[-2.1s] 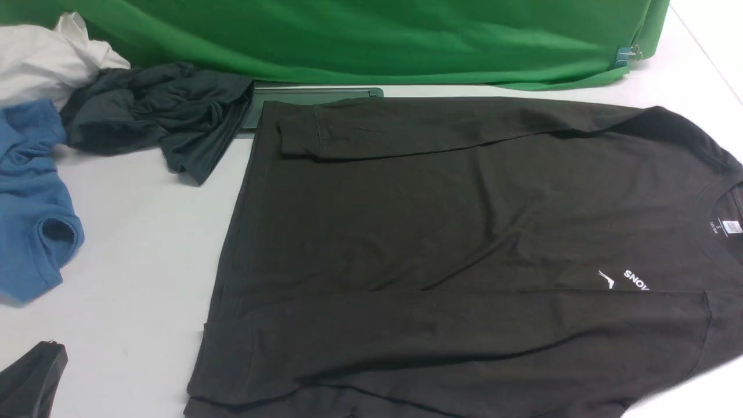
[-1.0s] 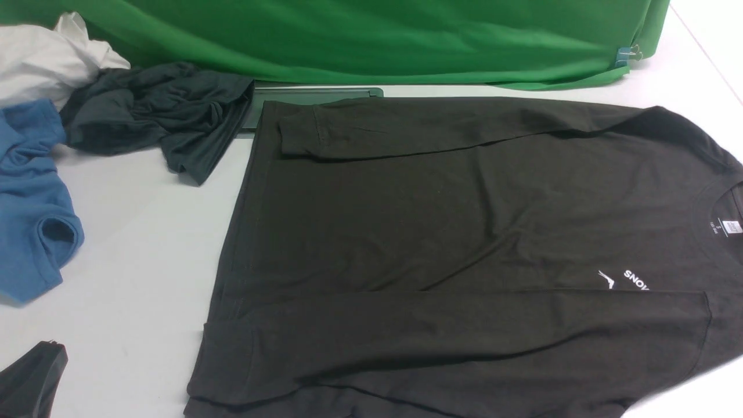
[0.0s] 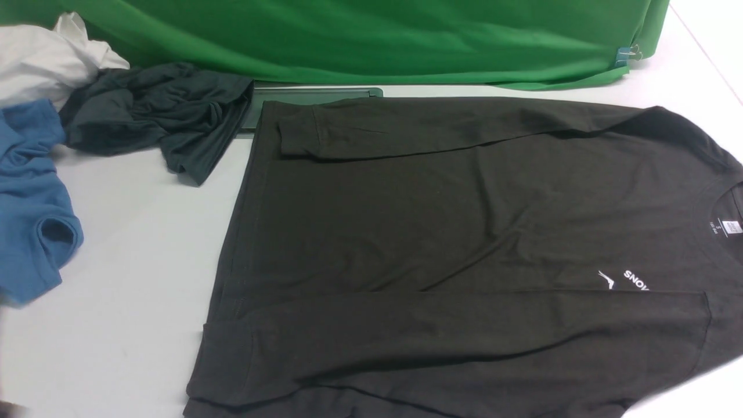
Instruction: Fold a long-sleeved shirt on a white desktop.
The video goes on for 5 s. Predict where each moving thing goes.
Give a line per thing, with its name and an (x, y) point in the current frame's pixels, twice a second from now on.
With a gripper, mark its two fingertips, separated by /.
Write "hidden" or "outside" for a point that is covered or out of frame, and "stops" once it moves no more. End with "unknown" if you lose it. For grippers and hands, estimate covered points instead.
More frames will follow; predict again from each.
robot's left gripper: outside outside (101, 13)/(103, 13) (205, 108)/(208, 108) (263, 138)/(285, 127) (277, 160)/(304, 142) (279, 153)/(300, 139) (286, 149)/(306, 135) (292, 146)/(299, 142) (297, 111)/(299, 110) (317, 68)/(319, 67)
robot's right gripper: outside outside outside outside (706, 138)/(732, 141) (710, 116)/(736, 120) (711, 110)/(737, 114) (711, 110)/(737, 114) (711, 110)/(737, 114) (711, 111)/(737, 116) (709, 122)/(735, 125)

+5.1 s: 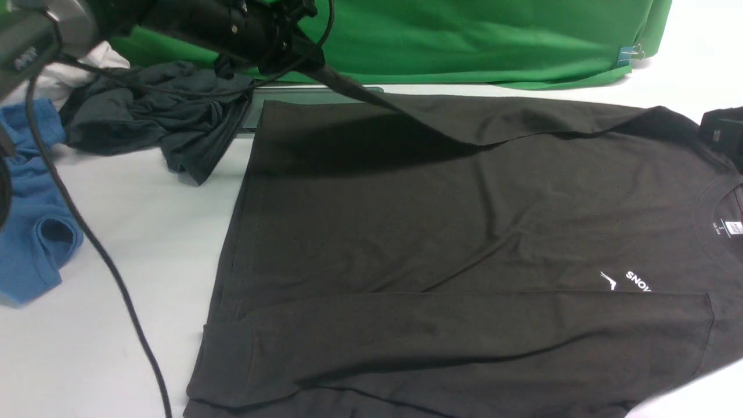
robot's left gripper: (317, 59)/(319, 57) (324, 66)/(327, 66) (309, 101)/(312, 100) (313, 188)/(316, 188) (294, 210)/(317, 211) (203, 258)/(254, 272) (198, 344)/(241, 352) (129, 221)/(179, 218) (202, 281)/(244, 280) (193, 326)/(232, 333) (212, 326)/(231, 329)
robot's right gripper: (708, 125)/(734, 127) (700, 174)/(727, 174) (700, 190)/(726, 190) (700, 191)/(726, 191) (700, 191)/(726, 191) (699, 191)/(726, 191) (584, 292)/(601, 273) (561, 222)/(579, 199) (547, 193)/(567, 171) (543, 183)/(562, 161) (542, 184)/(562, 162)

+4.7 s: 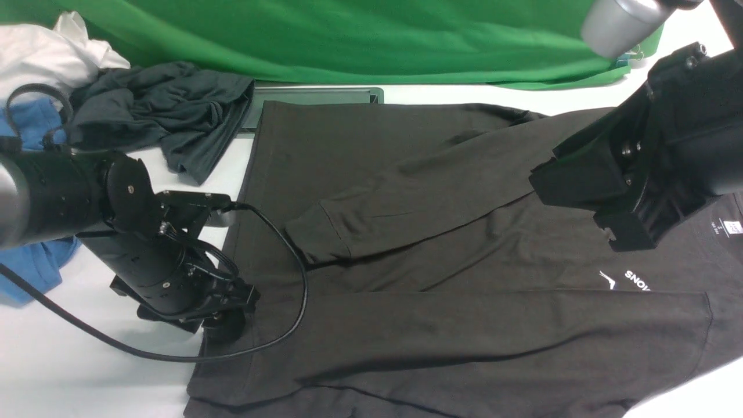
robot's left gripper: (201, 322)/(238, 329) (218, 332)/(224, 333) (216, 324)/(221, 325) (218, 314)/(224, 315) (202, 313)/(240, 319) (200, 318)/(239, 326) (207, 321)/(227, 325) (207, 320)/(227, 324) (198, 317)/(218, 321) (207, 324)/(227, 328) (216, 327)/(220, 328)
robot's right gripper: (542, 184)/(562, 162) (540, 178)/(560, 156) (536, 169)/(557, 148) stops

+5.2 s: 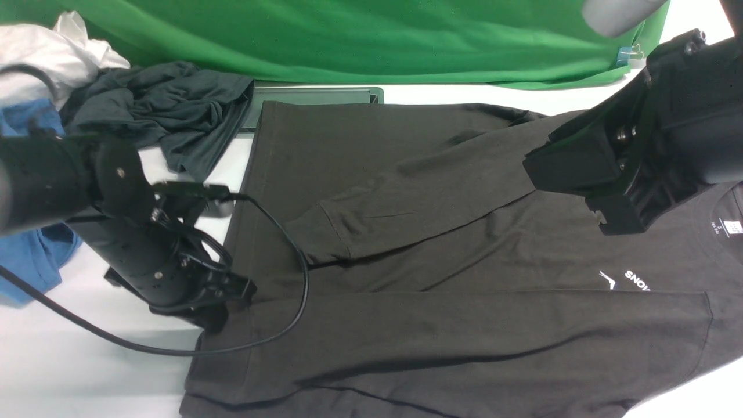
robot's left gripper: (214, 319)/(218, 320) (228, 286)/(232, 286) (195, 316)/(217, 318) (174, 376)/(222, 375) (193, 367)/(210, 366) (182, 369)/(217, 368) (197, 375)/(215, 375) (204, 381)/(213, 382) (206, 359)/(210, 359) (217, 275)/(220, 276) (240, 168)/(243, 168)

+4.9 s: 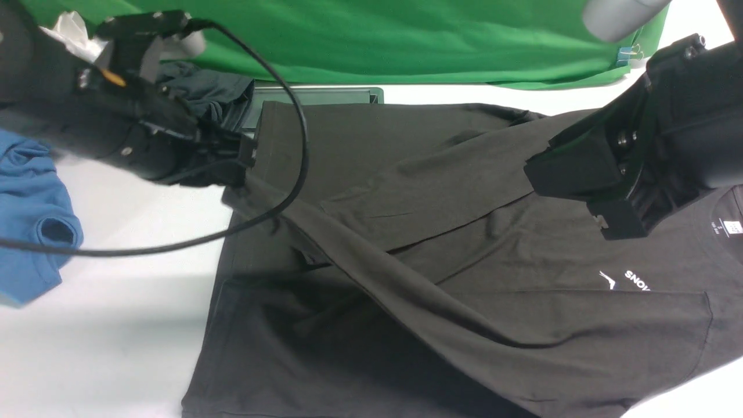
robot's left gripper: (233, 174)/(236, 175) (306, 59)/(309, 60) (278, 148)/(281, 149) (249, 191)/(282, 190) (258, 188)/(293, 176) (252, 205)/(277, 196) (275, 210)/(292, 203) (293, 194)/(298, 191) (346, 129)/(351, 127) (414, 10)/(419, 9) (329, 135)/(335, 136)
robot's right gripper: (537, 174)/(557, 153) (533, 166)/(554, 145) (521, 182)/(541, 163) stops

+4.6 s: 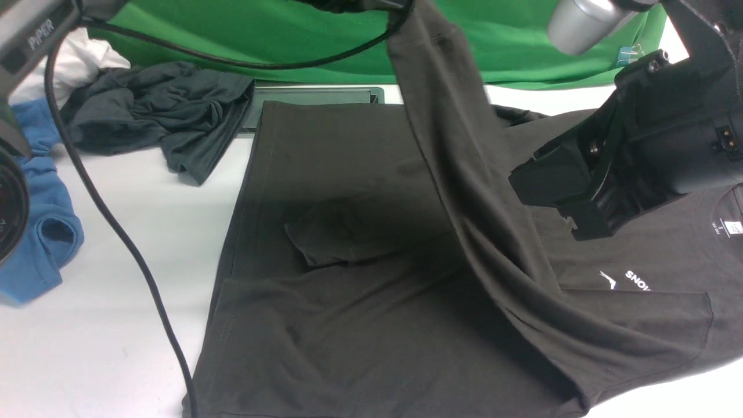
robot's left gripper: (403, 3)/(408, 3) (324, 148)/(331, 150) (261, 111)/(309, 124) (127, 322)/(196, 313) (175, 409)/outside (247, 350)/(244, 409) (187, 372)/outside (205, 390)/outside (201, 408)/(200, 414) (197, 405)/(196, 410) (199, 397)/(198, 402)
robot's right gripper: (520, 185)/(541, 166) (521, 186)/(542, 167) (535, 236)/(554, 216) (559, 349)/(589, 303) (563, 354)/(596, 301) (554, 338)/(587, 285) (552, 335)/(586, 283) (549, 330)/(583, 279) (548, 315)/(581, 262) outside/(599, 366) outside/(575, 408)

